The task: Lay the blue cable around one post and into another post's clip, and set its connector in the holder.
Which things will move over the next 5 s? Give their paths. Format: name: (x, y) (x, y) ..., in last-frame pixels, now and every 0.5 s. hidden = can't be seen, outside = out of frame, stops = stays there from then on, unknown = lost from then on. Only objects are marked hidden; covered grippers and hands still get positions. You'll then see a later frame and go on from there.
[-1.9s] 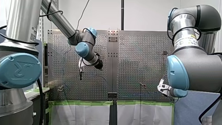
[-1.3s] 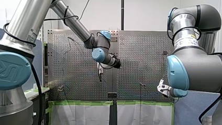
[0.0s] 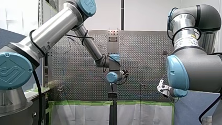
blue cable: (112, 77) (110, 84) (109, 92) (107, 99) (107, 102) (107, 100) (107, 97) (107, 95) stops
robot's left gripper: (127, 73) (127, 81) (125, 95) (124, 105) (123, 114) (122, 111) (123, 102) (124, 100) (124, 98) (122, 100) (121, 99)

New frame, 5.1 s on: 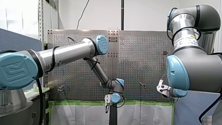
robot's left gripper: (121, 99) (121, 99) (122, 99) (123, 97) (122, 98) (122, 97) (122, 97) (123, 97) (126, 98) stops
robot's right gripper: (165, 94) (165, 94) (166, 93) (167, 93) (168, 93) (168, 93) (168, 93) (169, 93) (170, 93) stops

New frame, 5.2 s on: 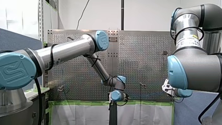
blue cable: (108, 95) (109, 93) (109, 91) (109, 90) stops
robot's left gripper: (127, 98) (129, 95) (131, 92) (131, 90) (131, 89) (131, 89) (131, 90) (131, 90) (131, 89) stops
robot's right gripper: (171, 93) (174, 94) (176, 92) (175, 89) (172, 86) (172, 85) (172, 84) (170, 87) stops

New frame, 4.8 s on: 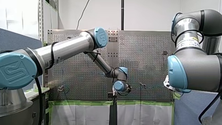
robot's left gripper: (130, 89) (128, 89) (127, 88) (126, 87) (124, 86) (122, 85) (122, 85) (123, 89) (127, 87) (132, 87) (136, 88)
robot's right gripper: (171, 87) (171, 86) (171, 84) (170, 85) (169, 82) (168, 79) (168, 79) (167, 80) (167, 81) stops

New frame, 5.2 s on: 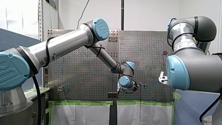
blue cable: (108, 87) (108, 87) (108, 84) (108, 79) (108, 75) (108, 70) (107, 73) (105, 78) (105, 78) (104, 76) (103, 77)
robot's left gripper: (136, 88) (135, 88) (130, 85) (127, 77) (123, 71) (120, 63) (117, 56) (110, 55) (106, 65) (103, 70) (97, 78)

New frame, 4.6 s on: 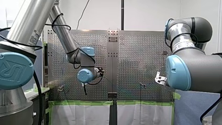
blue cable: (104, 76) (103, 78) (103, 77) (103, 77) (104, 76) (105, 74) (106, 73) (106, 87) (105, 115) (104, 122) (104, 122)
robot's left gripper: (102, 72) (96, 79) (96, 79) (96, 79) (96, 80) (96, 80) (96, 80) (95, 80) stops
robot's right gripper: (162, 81) (162, 82) (161, 82) (159, 79) (151, 67) (150, 62) (153, 56) (159, 50) (166, 52) (169, 51) (168, 49)

